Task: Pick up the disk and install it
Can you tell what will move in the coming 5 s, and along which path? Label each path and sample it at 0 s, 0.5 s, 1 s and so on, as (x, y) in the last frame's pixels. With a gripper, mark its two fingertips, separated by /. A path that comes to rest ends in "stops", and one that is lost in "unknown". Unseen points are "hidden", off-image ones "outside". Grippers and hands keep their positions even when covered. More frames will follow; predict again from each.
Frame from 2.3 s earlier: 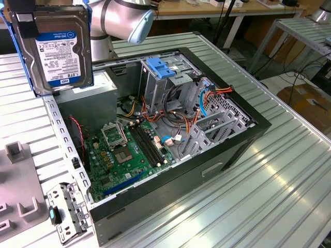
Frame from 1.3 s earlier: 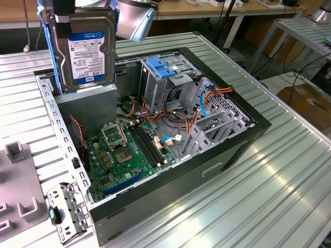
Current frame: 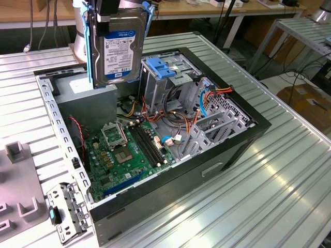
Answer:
hard disk in blue caddy: (117, 46) (117, 46) (117, 46) (118, 47) (118, 48) (121, 52) (124, 56) (127, 60) (129, 64) (134, 65) (139, 67)
gripper: (98, 29)/(104, 37) (98, 29)/(104, 36) (99, 29)/(105, 36) (99, 29)/(105, 36) (99, 30)/(105, 38) (101, 32)/(107, 40) (104, 36)/(111, 44) (107, 40)/(114, 49) (111, 45)/(118, 54) (115, 50)/(122, 59) (118, 54)/(125, 64)

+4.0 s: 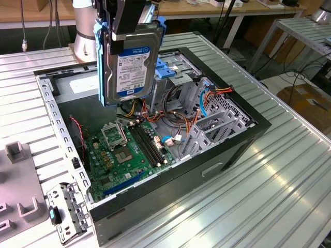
hard disk in blue caddy: (129, 64) (134, 65) (139, 67) (143, 69) (148, 71) (155, 71) (164, 69) (170, 70) (173, 73) (179, 79) (186, 82)
gripper: (111, 45)/(118, 54) (115, 50)/(122, 59) (118, 54)/(125, 64) (122, 55)/(130, 65) (129, 54)/(137, 63) (139, 52)/(147, 61) (150, 50)/(159, 59) (155, 50)/(163, 59) (159, 55)/(168, 64) (165, 61)/(175, 71) (172, 64)/(181, 74)

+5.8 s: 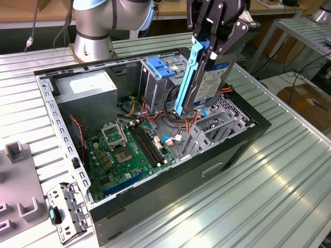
hard disk in blue caddy: (207, 77) (209, 77) (210, 77) (211, 78) (214, 82) (218, 85) (223, 86) stops
gripper: (197, 60)/(207, 68) (202, 59)/(211, 67) (202, 59)/(211, 67) (202, 59)/(211, 68) (206, 63)/(215, 72) (212, 68)/(222, 77) (219, 68)/(229, 77) (220, 68)/(230, 77) stops

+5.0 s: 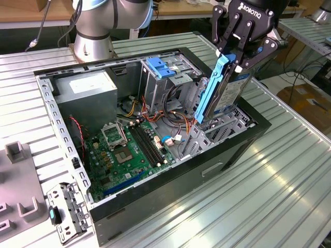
hard disk in blue caddy: (224, 88) (224, 90) (224, 92) (224, 93) (224, 94) (225, 95) stops
gripper: (221, 71)/(231, 79) (221, 73)/(231, 82) (221, 75)/(231, 84) (221, 76)/(230, 84) (221, 76)/(231, 85) (222, 77)/(232, 86) (222, 77)/(232, 85) (222, 77)/(231, 86) stops

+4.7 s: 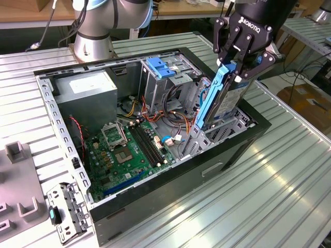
hard disk in blue caddy: (224, 96) (224, 97) (224, 98) (224, 98) (224, 98) (221, 105) (213, 123) (208, 134) stops
gripper: (221, 79)/(231, 87) (221, 80)/(231, 89) (221, 81)/(230, 90) (221, 81)/(230, 90) (221, 81)/(230, 90) (221, 81)/(230, 90) (218, 81)/(231, 94) (216, 87)/(228, 98) (218, 95)/(221, 99) (218, 102)/(218, 102) (215, 111)/(215, 111)

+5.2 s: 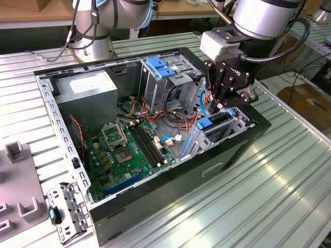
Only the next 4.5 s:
gripper: (215, 111)/(215, 111) (214, 111)/(215, 111) (214, 111)/(215, 111) (216, 110)/(216, 110) (222, 108)/(222, 108) (222, 108)/(223, 108) (224, 106)/(224, 106) (224, 104)/(225, 105) (227, 103)/(227, 103) (231, 100)/(232, 100)

